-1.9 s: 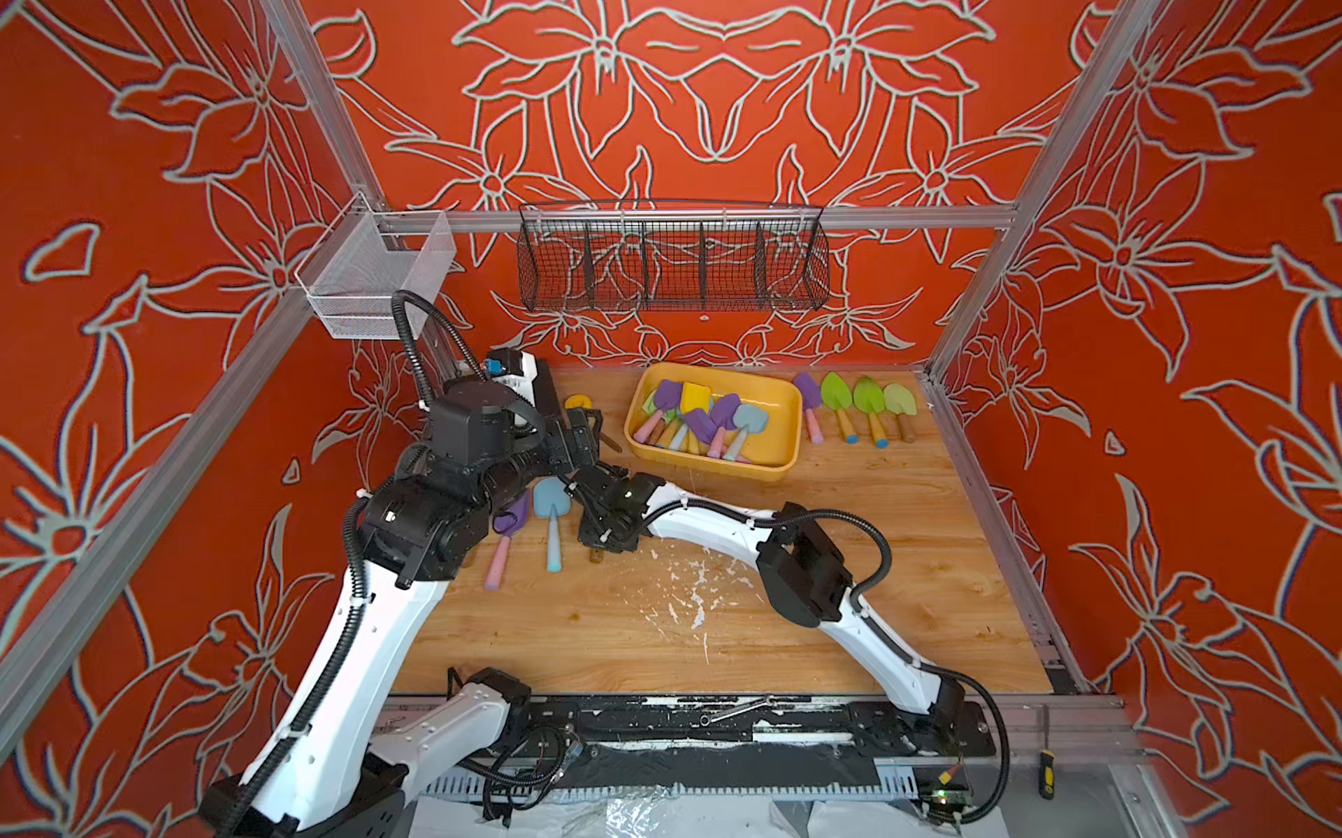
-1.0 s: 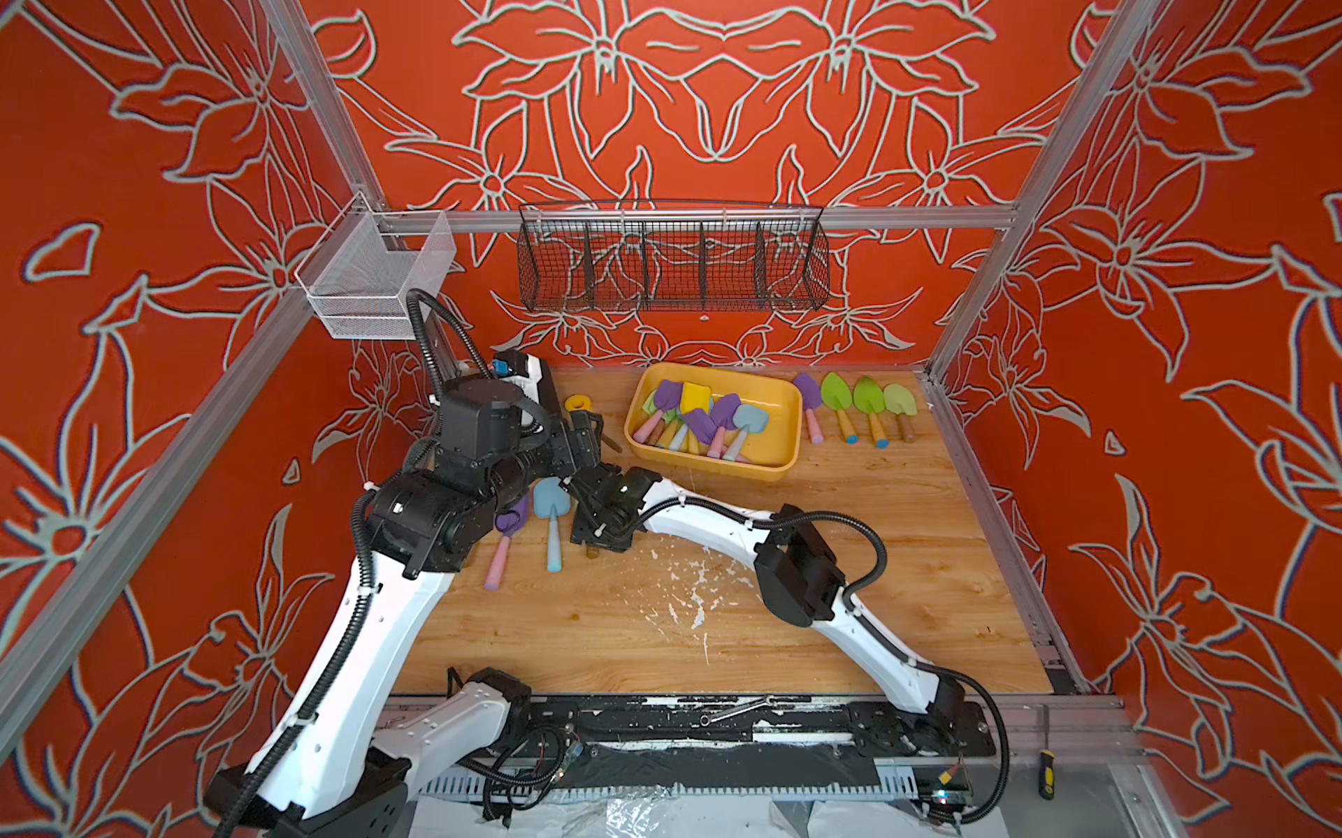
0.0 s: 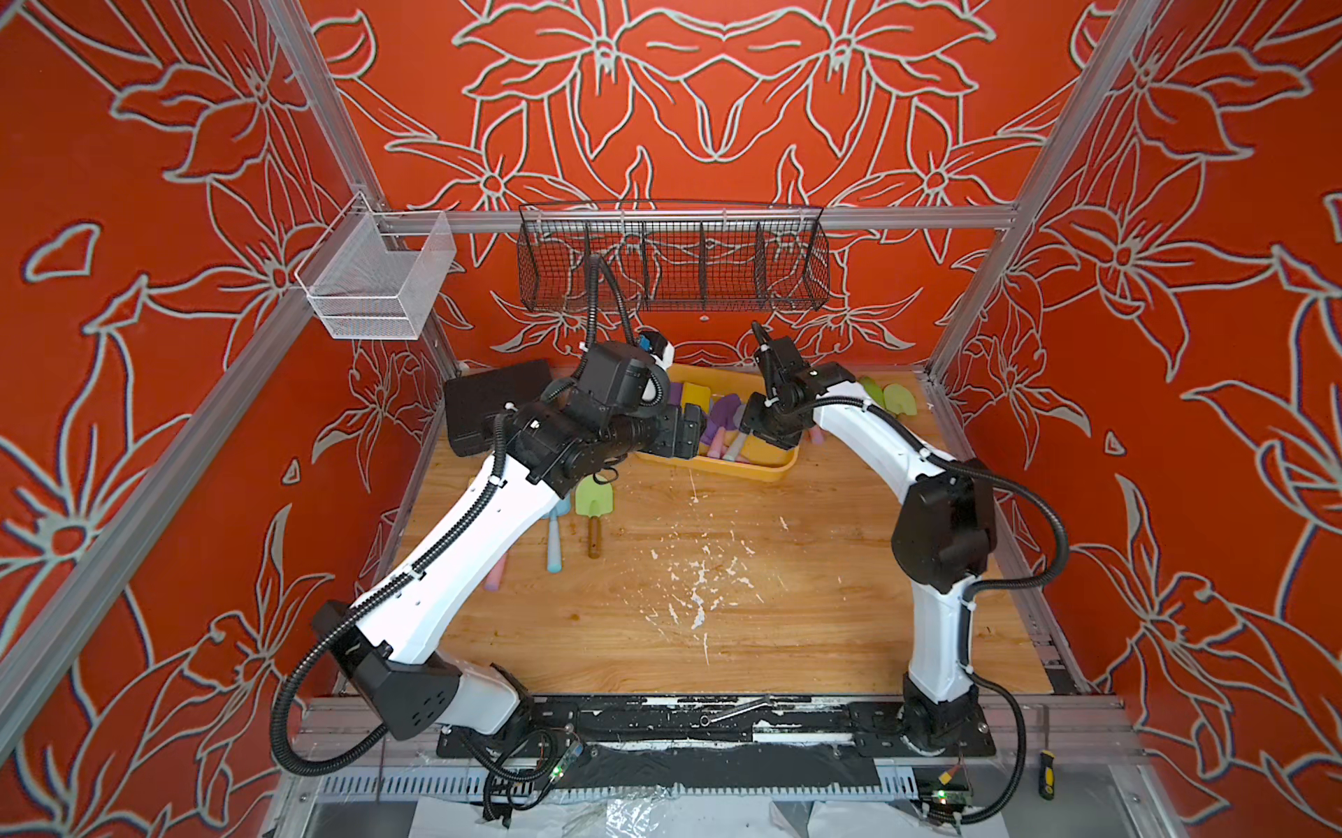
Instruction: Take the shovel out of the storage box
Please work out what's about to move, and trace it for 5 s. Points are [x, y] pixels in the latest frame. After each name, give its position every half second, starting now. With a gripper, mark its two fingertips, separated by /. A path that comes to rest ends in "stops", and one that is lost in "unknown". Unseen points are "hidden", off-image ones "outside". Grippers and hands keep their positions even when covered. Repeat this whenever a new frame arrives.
light blue shovel: [747, 427] [747, 429] [747, 431] [749, 437] [738, 453] [656, 525] [638, 533] [635, 521] stops
left gripper: [702, 413]/[696, 453] [698, 426]/[690, 465] [693, 439]/[685, 477] [683, 443]/[674, 484] [670, 445]/[660, 489] [650, 450]/[642, 497] [631, 463]/[625, 513] [623, 465]/[617, 515] [624, 463]/[617, 514] [625, 461]/[619, 511] [671, 373]/[667, 427]
right gripper: [742, 425]/[763, 442] [739, 428]/[758, 440] [737, 431]/[754, 438] [740, 437]/[755, 443] [732, 454]/[745, 460] [648, 532]/[664, 536] [629, 542]/[644, 544] [627, 535]/[643, 537] [624, 533]/[646, 537] [621, 532]/[648, 538] [642, 465]/[650, 427]

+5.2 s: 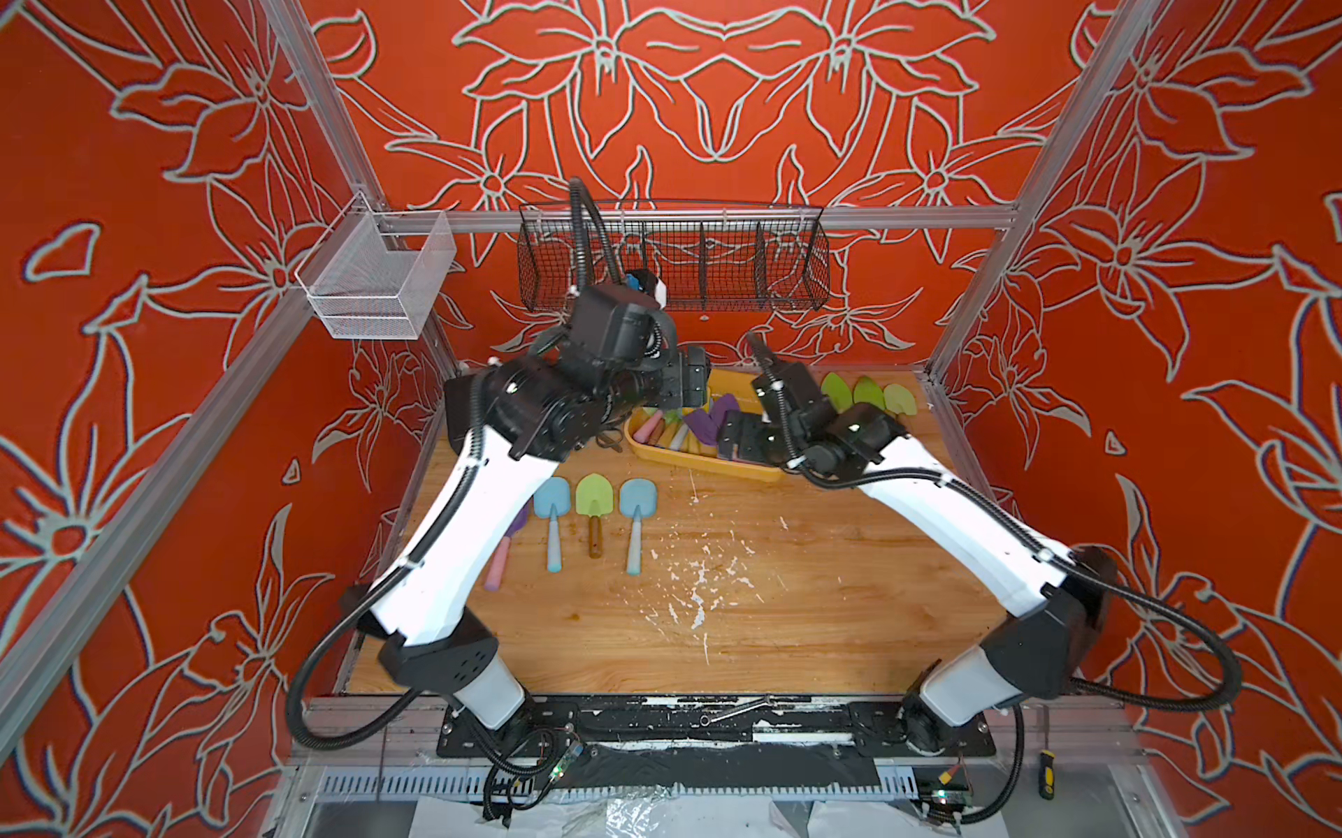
purple pointed shovel with pink handle: [723, 423] [723, 423] [723, 423] hidden hidden hidden hidden [698, 434] hidden hidden hidden
left gripper: [707, 354]/[705, 402] [747, 394]/[740, 429] [748, 420]/[740, 447] [744, 439]/[732, 455] [739, 445]/[728, 457] [734, 444]/[724, 455] [724, 428]/[712, 439] [698, 481]/[683, 487] [682, 536]/[667, 541] [688, 547]/[673, 551] [688, 552]/[672, 554]
right gripper: [721, 455]/[732, 419] [807, 459]/[820, 423] [804, 478]/[816, 442] [805, 485]/[817, 450] [809, 486]/[821, 450] [813, 484]/[826, 448] [821, 482]/[834, 444] stops

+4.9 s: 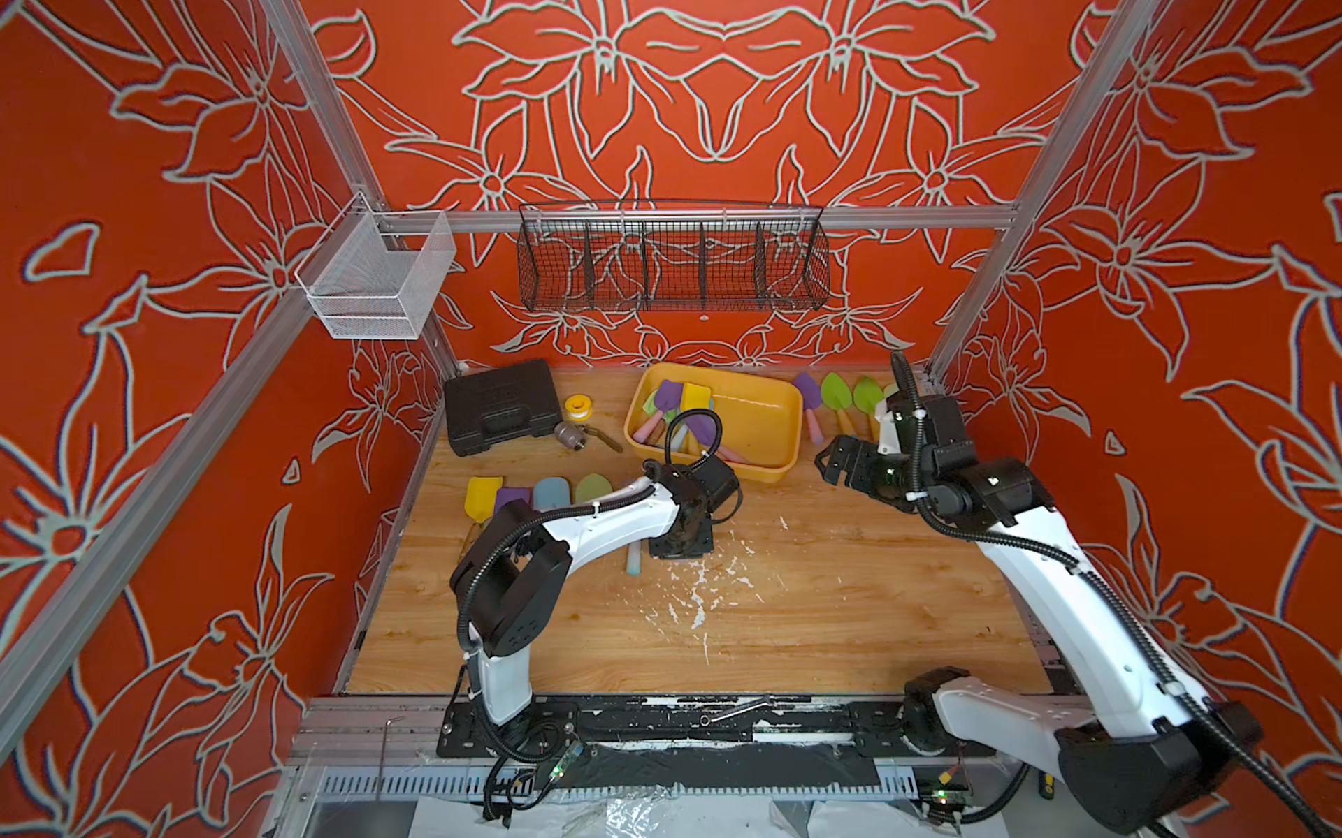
left gripper: [688, 551]/[673, 553] [691, 557]/[668, 559] [704, 543]/[674, 551] [726, 462]/[701, 488] [712, 420]/[697, 448] [698, 397]/[690, 433] [660, 389]/[658, 436] [638, 392]/[637, 442] [625, 396]/[624, 446] [616, 401]/[616, 451] [613, 406]/[611, 458]
right gripper: [818, 473]/[837, 440] [820, 475]/[838, 441] [822, 476]/[839, 443] [816, 479]/[835, 445] [794, 471]/[814, 442] [747, 448]/[767, 441] [716, 444]/[734, 448] [714, 445]/[731, 447] [719, 444]/[734, 443] [722, 442]/[736, 438] [723, 425]/[738, 423]

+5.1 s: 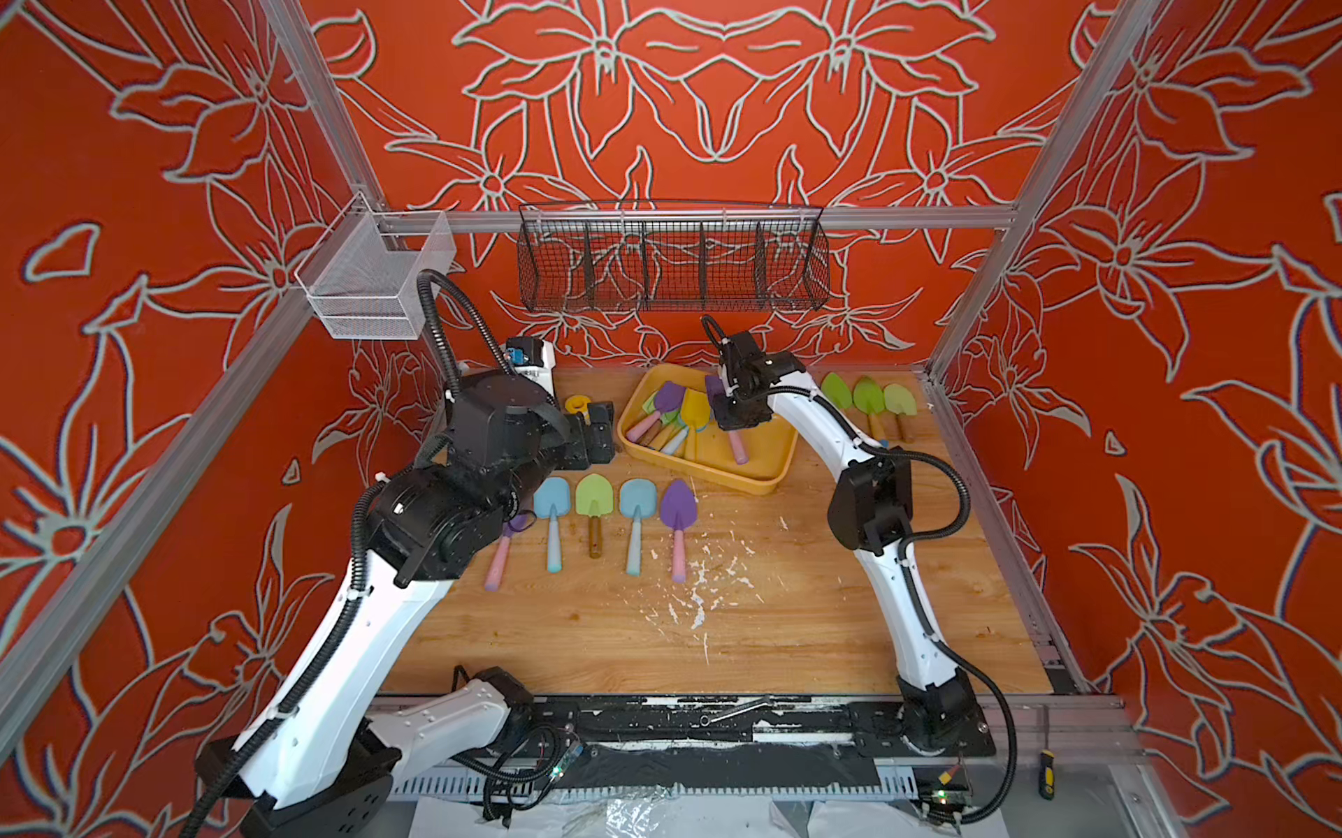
purple square shovel with pink handle: [728, 415] [732, 406] [771, 401] [828, 436] [828, 467] [803, 501] [765, 522] [736, 538] [721, 533] stops
left gripper: [612, 406]/[610, 459] [614, 408]/[614, 460] [612, 395]/[611, 450] [630, 390]/[627, 445] [633, 390]/[629, 444] [633, 390]/[627, 444] [628, 399]/[623, 453] [622, 409]/[619, 462] [614, 415]/[610, 469] stops
right gripper: [723, 423]/[738, 421] [728, 415]/[743, 413] [766, 415]/[781, 413] [823, 455]/[837, 454] [821, 483]/[836, 483] [797, 513]/[812, 513] [759, 532]/[774, 533] [730, 545]/[744, 547] [715, 539]/[729, 540] stops

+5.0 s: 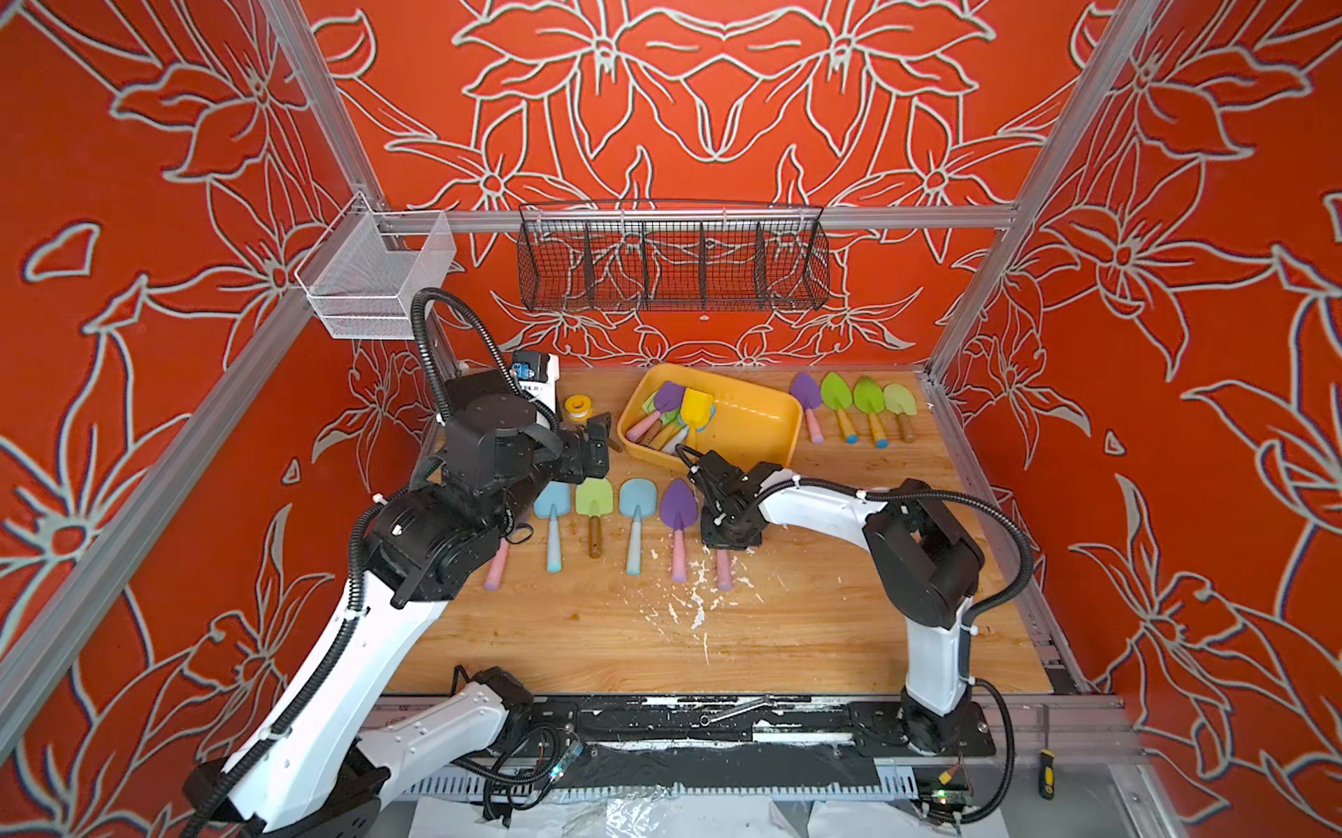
yellow shovel with blue-tipped handle: [694, 419] [694, 419] [694, 419] [694, 419] [694, 419] [694, 419] [695, 420] [697, 421] [700, 420] [705, 406] [736, 388]
left gripper: [608, 419]/[606, 471] [608, 419]/[606, 471] [611, 419]/[607, 473] [622, 419]/[618, 471] [636, 424]/[631, 472] [641, 441]/[633, 489] [646, 458]/[632, 506] [649, 469]/[631, 517] [647, 468]/[630, 516] [647, 465]/[631, 513] [657, 455]/[642, 504]
right gripper: [713, 541]/[730, 541] [708, 539]/[734, 541] [703, 522]/[728, 512] [718, 482]/[731, 455] [745, 459]/[752, 425] [720, 434]/[735, 425] [699, 425]/[720, 431] [691, 433]/[711, 438] [694, 431]/[711, 435] [699, 420]/[713, 422] [730, 412]/[744, 414]

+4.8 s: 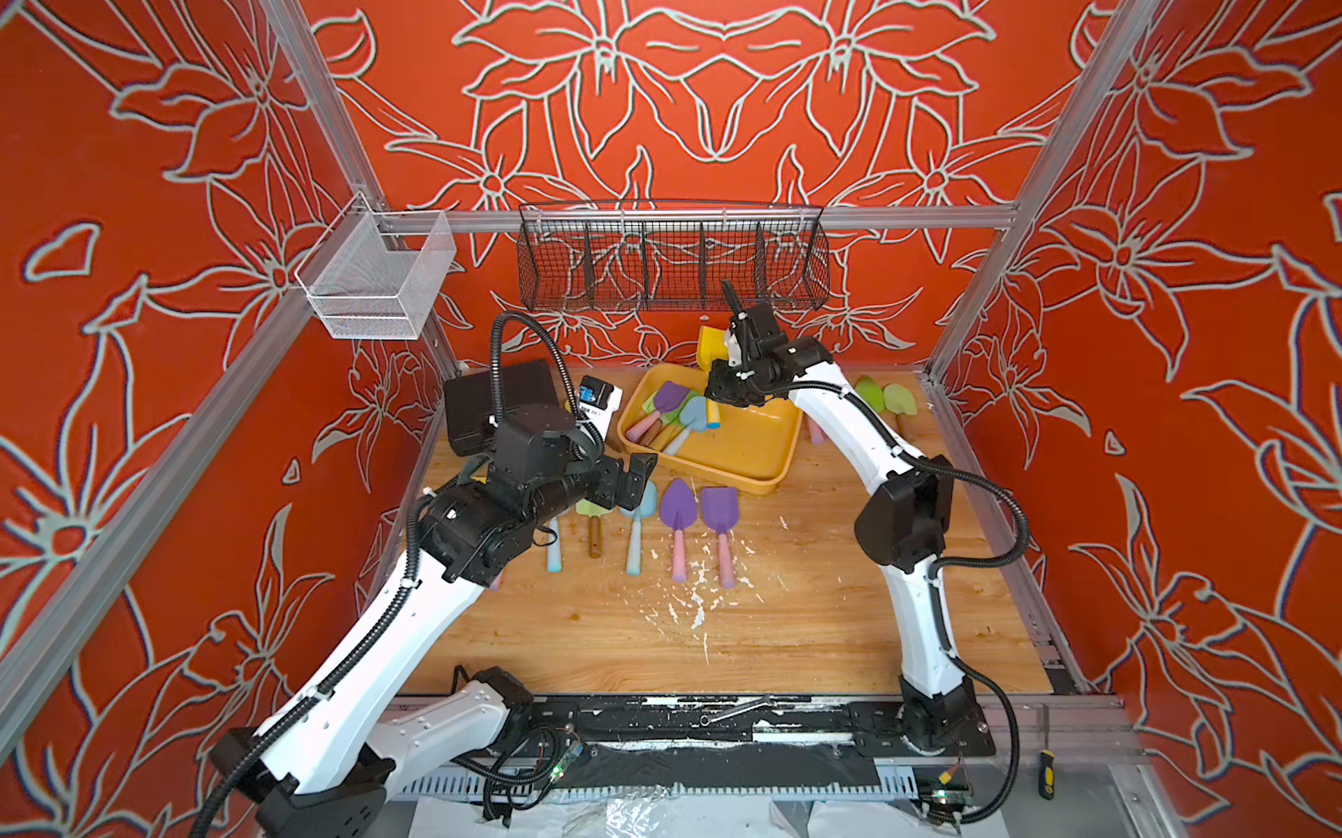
yellow shovel with blue-tipped handle: [713, 369] [770, 417] [797, 513] [783, 538] [772, 535] [767, 529] stops
left gripper: [652, 459]/[637, 507] [665, 450]/[648, 499] [677, 444]/[661, 492] [678, 442]/[660, 488] [675, 442]/[657, 488] [677, 435]/[662, 481] [683, 424]/[672, 468] [689, 413]/[682, 455] [692, 401]/[685, 435] [682, 403]/[672, 427] [674, 413]/[659, 429]
right gripper: [707, 392]/[721, 394] [765, 442]/[778, 444] [793, 538]/[807, 541] [779, 557]/[793, 559] [767, 552]/[782, 554] [761, 539]/[774, 535] [757, 527]/[768, 511] [752, 514]/[762, 487] [749, 491]/[758, 455] stops

